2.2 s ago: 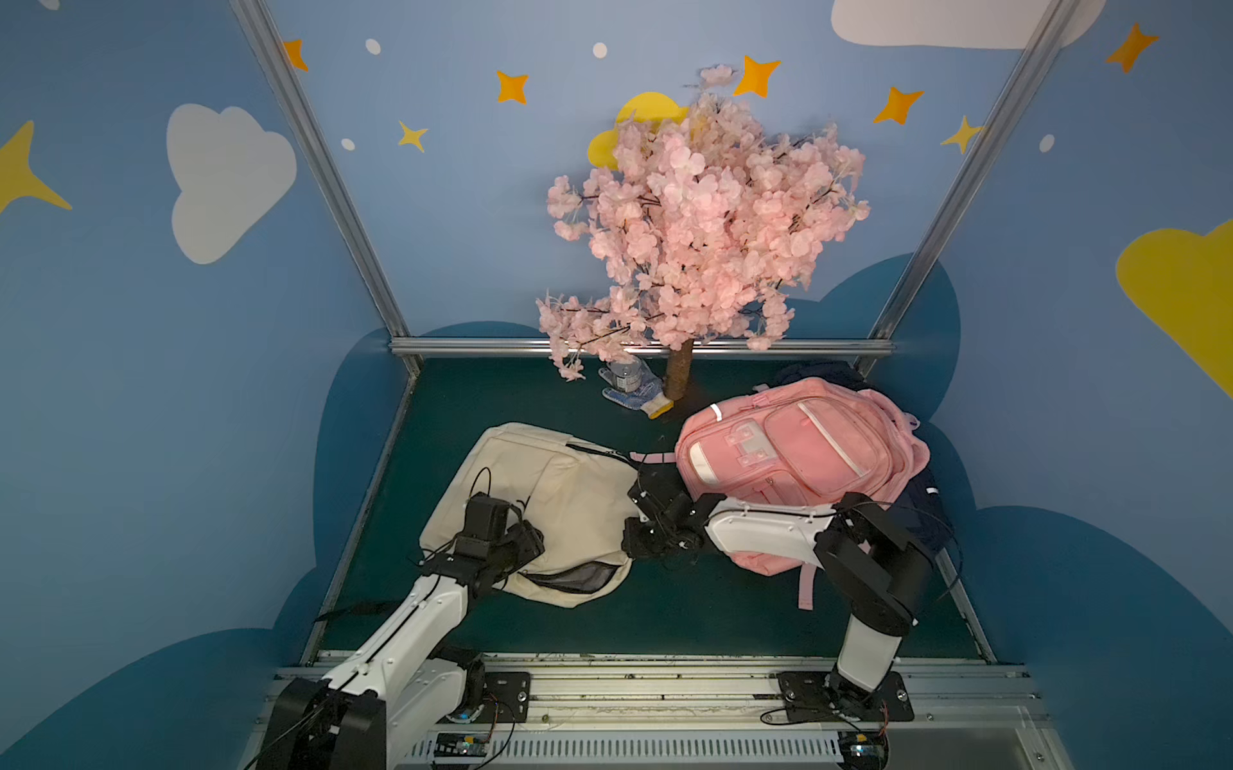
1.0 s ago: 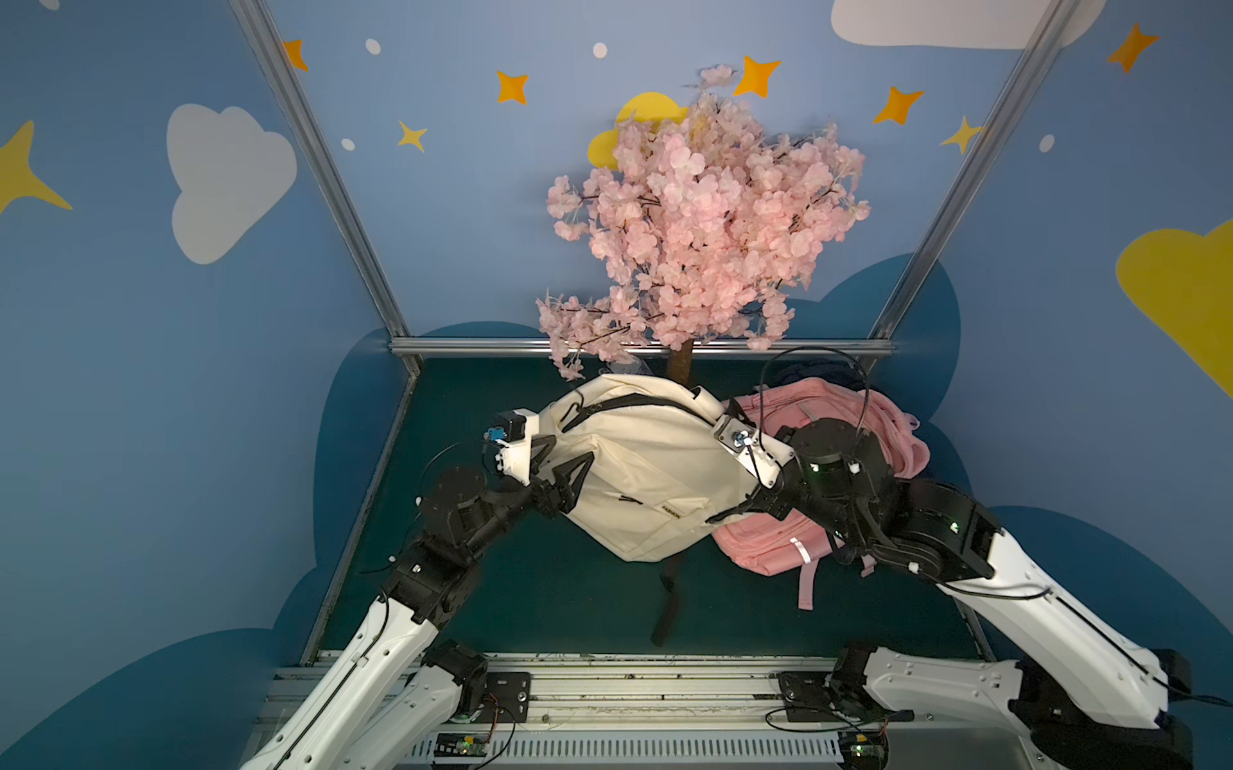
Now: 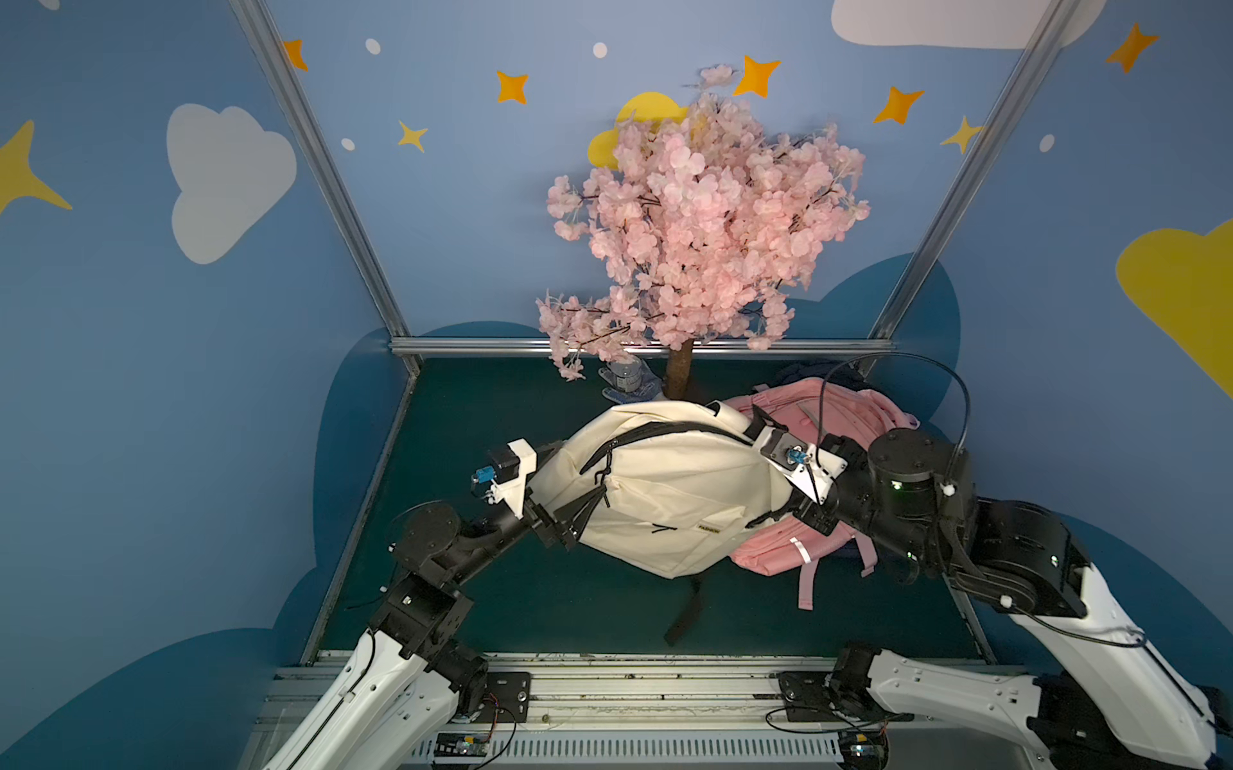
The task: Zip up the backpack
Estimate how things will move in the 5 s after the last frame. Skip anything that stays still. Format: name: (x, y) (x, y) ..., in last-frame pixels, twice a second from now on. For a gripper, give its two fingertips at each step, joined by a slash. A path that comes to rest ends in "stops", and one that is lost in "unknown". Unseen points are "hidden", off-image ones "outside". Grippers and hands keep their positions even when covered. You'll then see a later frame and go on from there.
beige backpack: (661, 485) (671, 506) (659, 531) (638, 542) (620, 537) (615, 537) (612, 535) (611, 534) (613, 534) (619, 531) (637, 530)
robot's left gripper: (562, 441)/(603, 483) (602, 459)/(623, 487) (577, 516)/(583, 518) (538, 533)/(547, 530) (522, 509)/(555, 499) (557, 532)/(594, 528) (601, 539)/(635, 545) (613, 530)/(633, 538) (620, 531)/(635, 538) (629, 530)/(633, 532) (605, 534)/(606, 535)
robot's right gripper: (768, 454)/(769, 453) (767, 453)/(768, 452) (682, 430)/(684, 428) (667, 446)/(699, 425) (693, 504)/(725, 496) (673, 512)/(696, 508) (681, 504)/(681, 503) (675, 504)/(675, 503) (672, 506)/(673, 506) (682, 505)/(682, 505) (710, 501)/(711, 501)

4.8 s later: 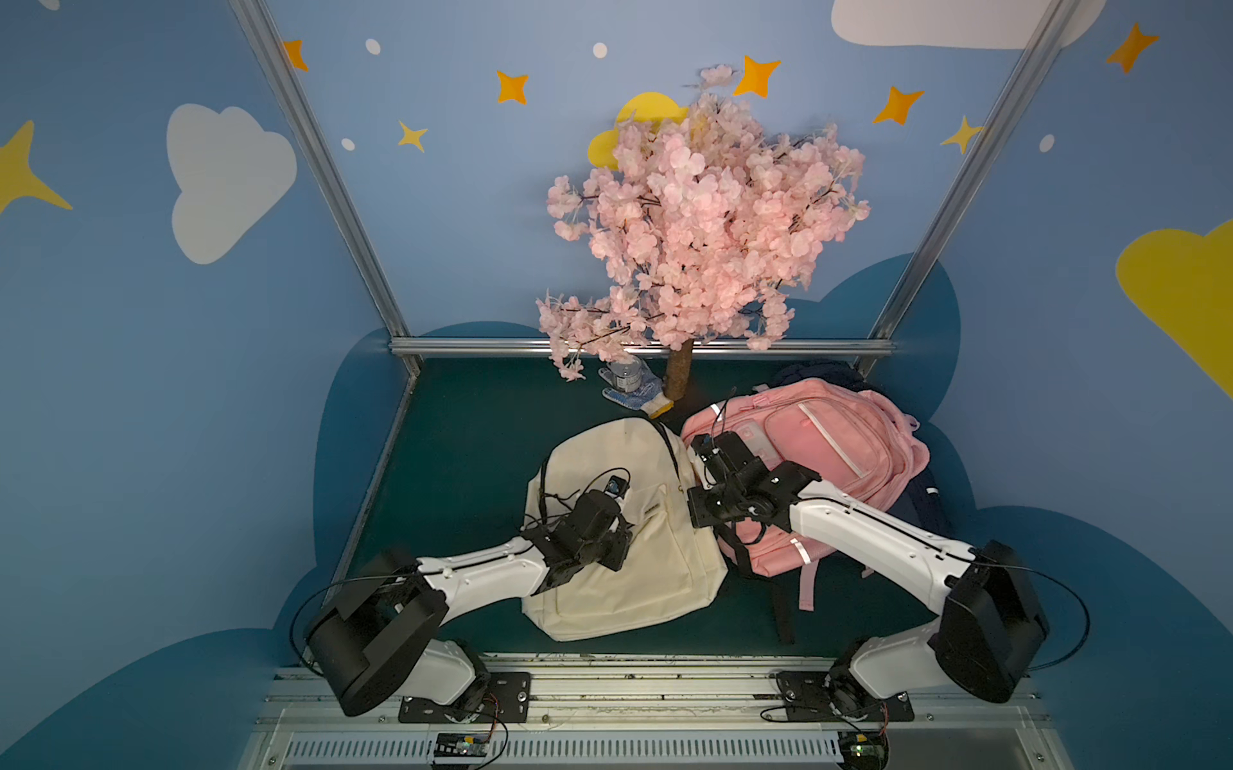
beige backpack: (622, 531) (654, 529) (666, 525) (665, 522) (665, 522) (670, 519) (678, 516) (675, 518) (672, 518) (677, 519) (690, 523)
robot's left gripper: (622, 533)/(624, 533) (574, 542)/(575, 542) (551, 555)/(558, 554) (584, 516)/(614, 525) (596, 527)/(603, 530) (594, 525)/(594, 525) (580, 530)/(593, 531) (552, 511)/(588, 505) (581, 510)/(603, 506) (592, 507)/(592, 507) (613, 501)/(613, 501)
robot's right gripper: (694, 504)/(695, 504) (726, 501)/(726, 501) (744, 507)/(745, 507) (738, 503)/(738, 503) (739, 502)/(739, 502) (745, 501)/(745, 501) (755, 498)/(756, 498) (752, 505)/(752, 505) (750, 507)/(750, 507) (743, 508)/(765, 509) (701, 490)/(723, 474)

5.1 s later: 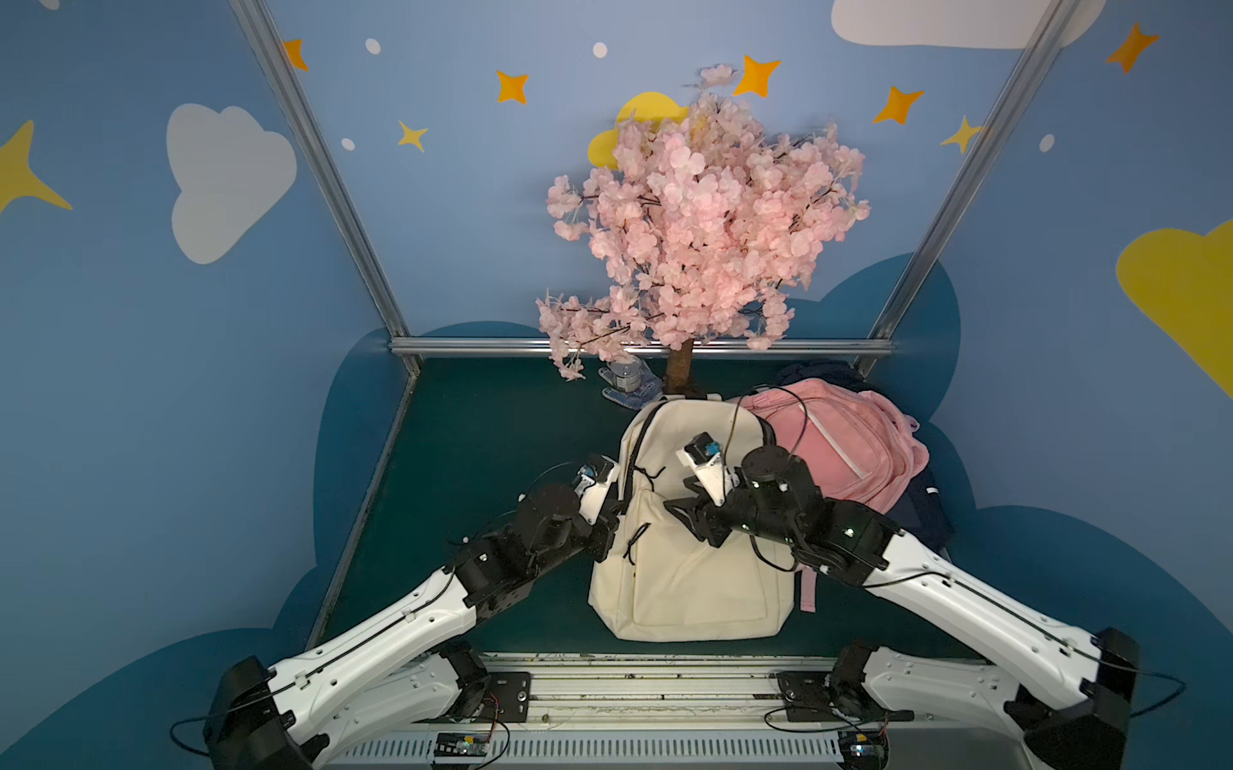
beige backpack: (694, 524) (699, 526) (699, 526) (699, 526) (696, 526) (694, 526) (689, 524) (681, 522) (674, 520) (667, 518) (660, 516)
robot's left gripper: (622, 503)/(622, 503) (637, 511)/(637, 511) (636, 509)/(636, 509) (637, 512)/(637, 512) (639, 511)/(639, 511) (634, 503)/(635, 503) (628, 506)/(635, 512) (624, 484)/(633, 492) (622, 498)/(624, 499) (611, 472)/(640, 498) (620, 456)/(630, 464)
robot's right gripper: (666, 502)/(685, 481) (652, 487)/(666, 470) (667, 492)/(684, 470) (651, 488)/(651, 488) (666, 457)/(667, 456) (682, 415)/(682, 414) (668, 427)/(668, 427) (640, 436)/(640, 435) (683, 406)/(683, 406) (650, 423)/(650, 422) (639, 427)/(639, 426)

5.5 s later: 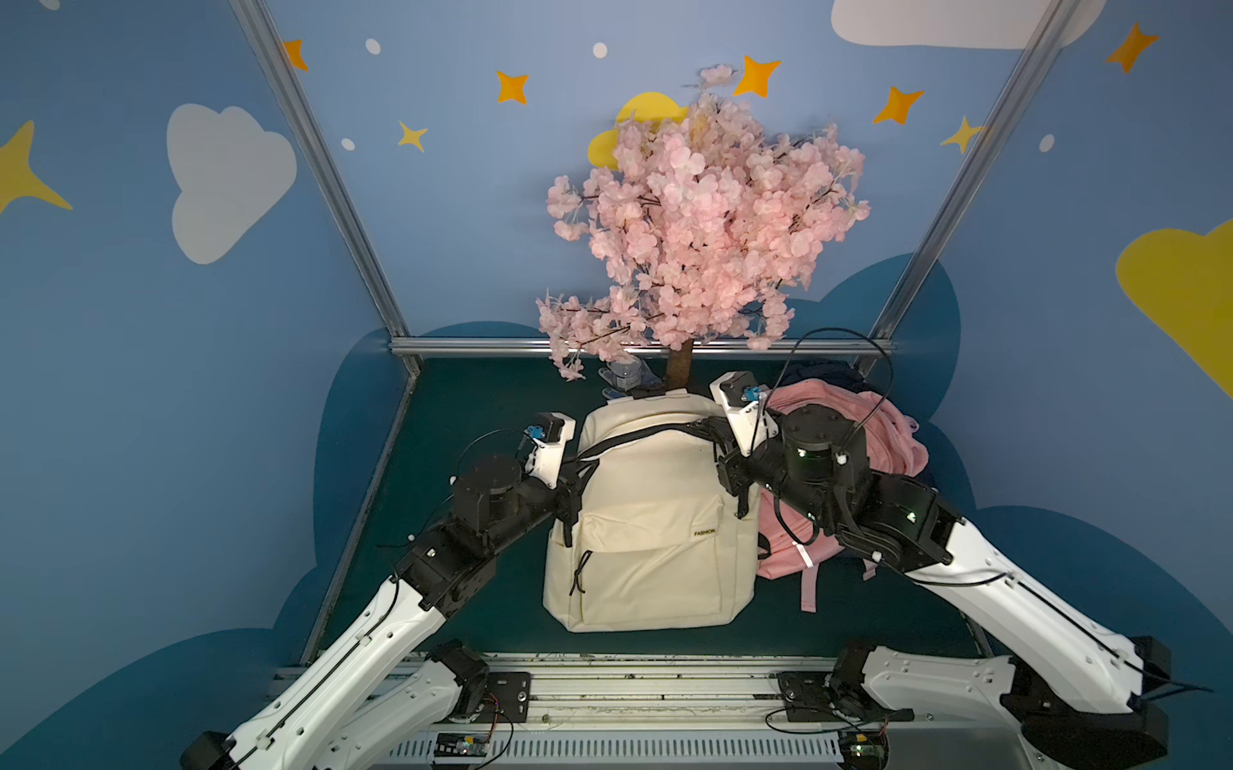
beige backpack: (653, 514) (655, 510) (651, 510) (636, 508) (642, 518) (647, 527) (645, 530) (642, 518) (629, 522) (626, 541) (617, 543)
robot's left gripper: (590, 455)/(595, 458) (592, 428)/(623, 450) (616, 423)/(639, 442) (596, 420)/(599, 422) (587, 420)/(599, 426) (609, 368)/(650, 410) (661, 393)/(682, 436) (670, 413)/(670, 413) (640, 403)/(640, 404) (610, 377)/(640, 397) (530, 551)/(568, 543)
robot's right gripper: (707, 420)/(707, 419) (684, 411)/(685, 411) (670, 412)/(671, 412) (706, 423)/(706, 423) (723, 425)/(723, 425) (700, 418)/(701, 418) (696, 419)/(696, 419) (709, 430)/(709, 430) (712, 491)/(713, 491) (701, 513)/(701, 513) (695, 516)/(721, 516)

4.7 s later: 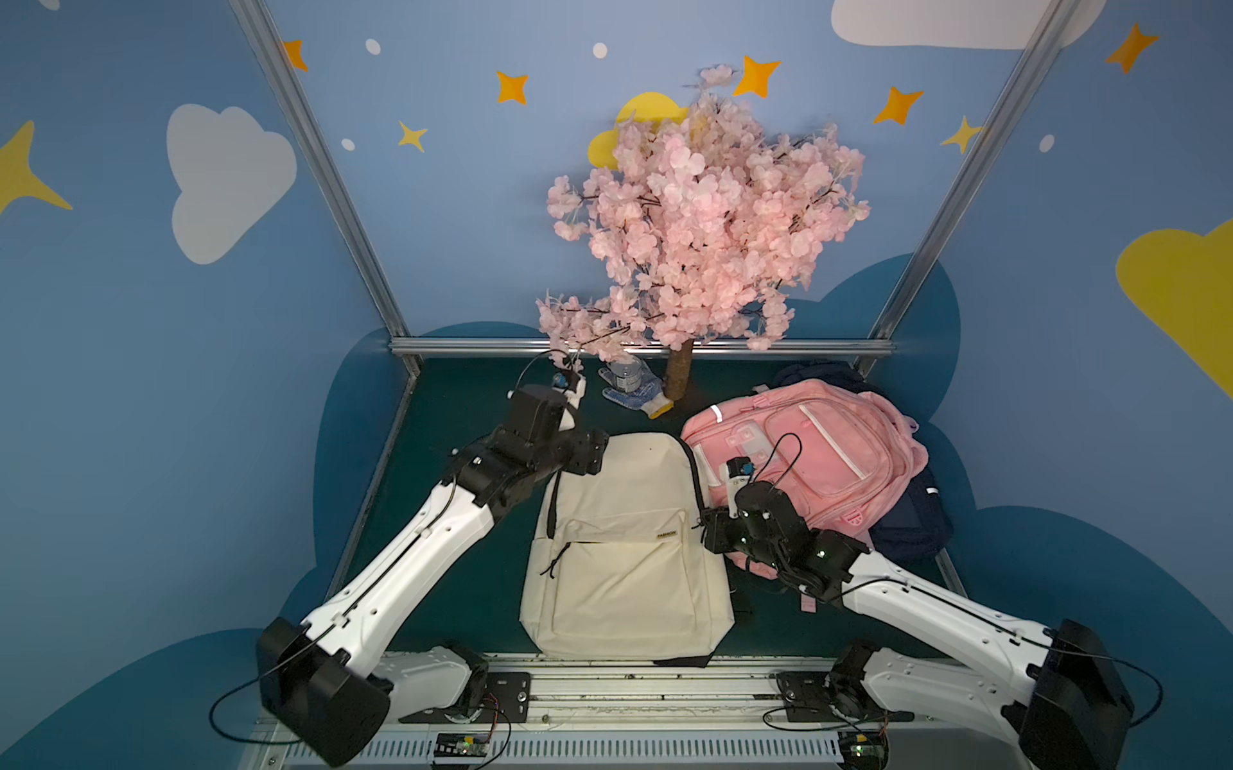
beige backpack: (624, 549) (613, 539) (593, 528) (526, 507) (505, 510) (473, 518) stops
pink backpack: (798, 470) (798, 470) (798, 470) (798, 470) (798, 470) (798, 470) (798, 470) (798, 470) (798, 473) (791, 470) (740, 490)
robot's left gripper: (564, 429)/(604, 438) (522, 576)/(561, 564) (515, 522)/(521, 518) (428, 486)/(469, 454) (434, 483)/(479, 452) (444, 480)/(487, 452) (576, 459)/(619, 450) (663, 449)/(700, 448) (685, 453)/(699, 452) (689, 448)/(693, 448) (653, 538)/(657, 539)
robot's right gripper: (704, 511)/(704, 511) (697, 532)/(728, 531) (651, 530)/(662, 530) (584, 510)/(595, 511) (553, 480)/(572, 485) (566, 510)/(599, 513) (732, 472)/(768, 482) (816, 520)/(849, 545) (813, 528)/(825, 540) (830, 536)/(830, 536) (802, 528)/(802, 529)

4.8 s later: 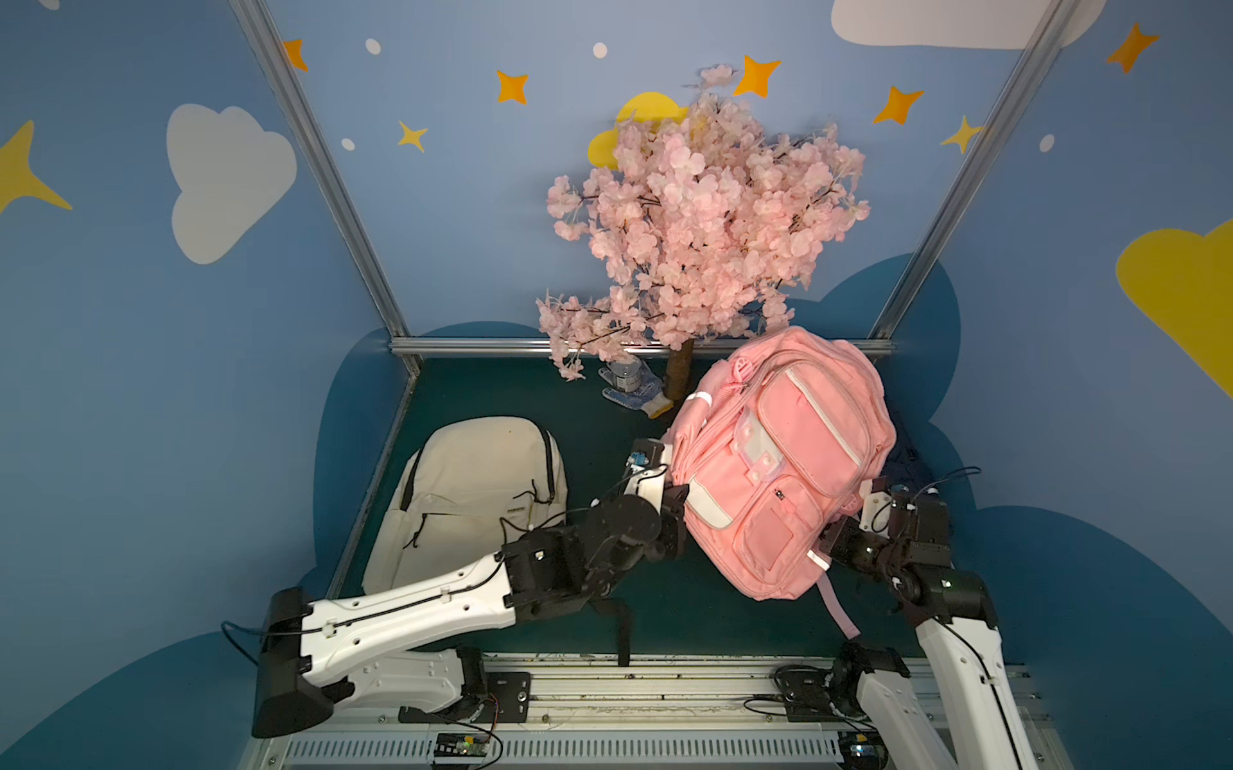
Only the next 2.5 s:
pink backpack: (778, 460) (682, 535) (663, 520) (661, 507) stops
robot's left gripper: (681, 486)/(685, 487) (604, 598)/(608, 598) (592, 598)/(596, 597) (580, 600)/(614, 591) (503, 477)/(554, 465) (465, 487)/(512, 485)
robot's right gripper: (819, 526)/(820, 527) (760, 557)/(761, 557) (739, 532)/(740, 533) (726, 508)/(753, 509) (786, 443)/(831, 451) (801, 483)/(846, 489)

